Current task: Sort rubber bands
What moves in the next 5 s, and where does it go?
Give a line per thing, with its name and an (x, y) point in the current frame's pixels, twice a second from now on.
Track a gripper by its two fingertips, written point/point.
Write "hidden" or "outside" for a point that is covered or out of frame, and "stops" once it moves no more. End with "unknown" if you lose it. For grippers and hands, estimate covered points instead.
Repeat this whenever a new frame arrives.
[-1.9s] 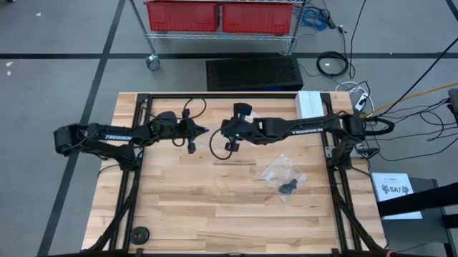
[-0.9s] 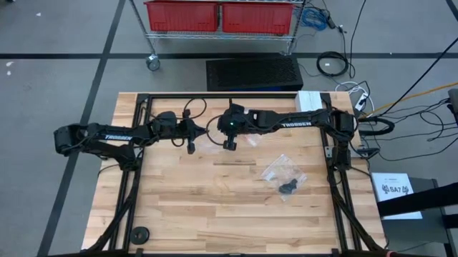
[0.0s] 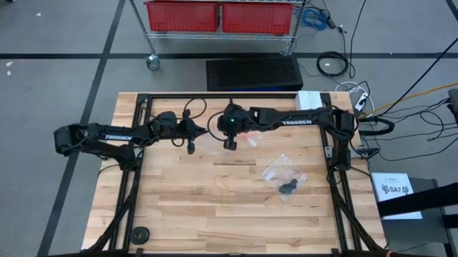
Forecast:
robot's right gripper: (220, 128)/(220, 128) (219, 135)/(219, 135) (222, 133)/(222, 133) (221, 128)/(221, 128) (221, 131)/(221, 131) (222, 129)/(222, 129) (225, 134)/(225, 133) (224, 132)/(225, 128) (235, 126)/(235, 125) (239, 151)/(243, 147) (238, 143)/(241, 139)

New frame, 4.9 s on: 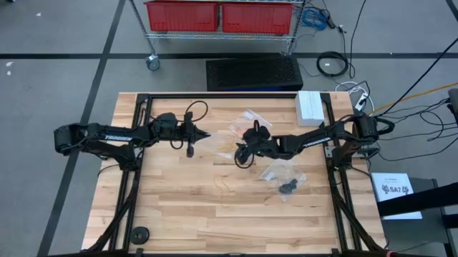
robot's right gripper: (236, 142)/(241, 137) (233, 141)/(233, 141) (230, 122)/(230, 122) (227, 119)/(227, 119) (226, 117)/(226, 117) (226, 116)/(226, 116) (225, 114)/(225, 114) (225, 115)/(225, 115) (224, 127)/(224, 127) (224, 133)/(224, 133) (220, 138)/(220, 138)

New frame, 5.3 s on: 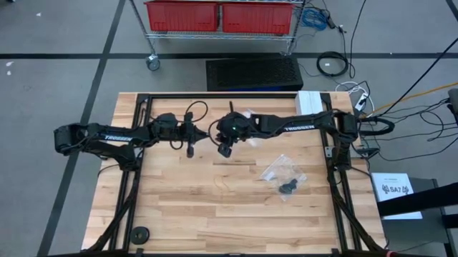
robot's right gripper: (216, 139)/(218, 137) (228, 140)/(230, 133) (244, 158)/(247, 153) (245, 144)/(249, 138) (235, 137)/(235, 137) (227, 137)/(227, 137) (235, 139)/(237, 135) (243, 157)/(244, 152) (232, 200)/(232, 200) (216, 196)/(216, 196) (216, 180)/(216, 180)

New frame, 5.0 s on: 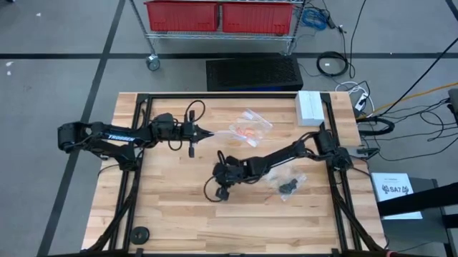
robot's right gripper: (216, 180)/(216, 180) (221, 182)/(224, 177) (221, 182)/(228, 173) (217, 184)/(223, 177) (221, 183)/(224, 179) (222, 178)/(222, 178) (221, 167)/(221, 167) (227, 136)/(227, 136) (224, 123)/(224, 123) (224, 119)/(224, 119) (223, 118)/(223, 118)

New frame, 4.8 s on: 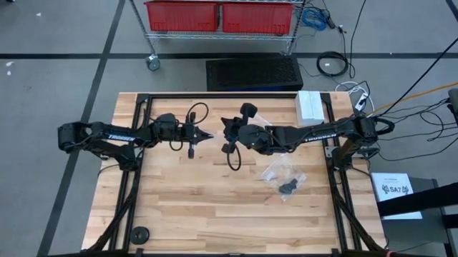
robot's right gripper: (223, 118)/(223, 118) (222, 119)/(222, 119) (221, 121)/(221, 121) (221, 123)/(221, 123) (221, 122)/(221, 122) (222, 124)/(222, 124) (224, 140)/(224, 140) (226, 138)/(227, 138) (222, 142)/(225, 136) (222, 144)/(225, 137) (227, 151)/(228, 144)

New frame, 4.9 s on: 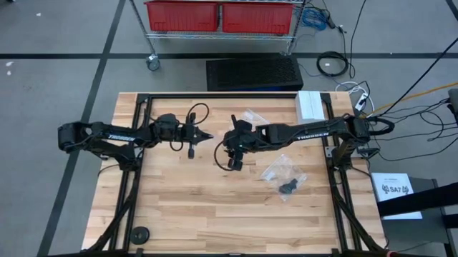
clear zip bag with yellow rubber bands: (221, 145) (218, 142) (210, 140) (196, 137) (203, 153) (206, 154) (206, 154) (204, 154) (216, 152) (217, 143) (215, 143)
yellow rubber band: hidden hidden (210, 144) (198, 141) hidden hidden (202, 156) (200, 154) (213, 153) (215, 145) (214, 144)
robot's left gripper: (213, 137)/(213, 137) (212, 132)/(212, 132) (206, 132)/(206, 132) (198, 120)/(198, 120) (206, 155)/(206, 155) (221, 160)/(219, 166) (217, 149)/(215, 154) (210, 131)/(208, 137) (204, 119)/(204, 123) (213, 131)/(211, 137) (213, 127)/(212, 132)
robot's right gripper: (224, 148)/(226, 141) (230, 163)/(230, 162) (237, 175)/(237, 175) (236, 175)/(236, 175) (240, 183)/(240, 183) (242, 189)/(242, 188) (230, 168)/(234, 163) (217, 152)/(221, 149) (225, 141)/(225, 141) (227, 134)/(227, 134) (228, 137)/(228, 137)

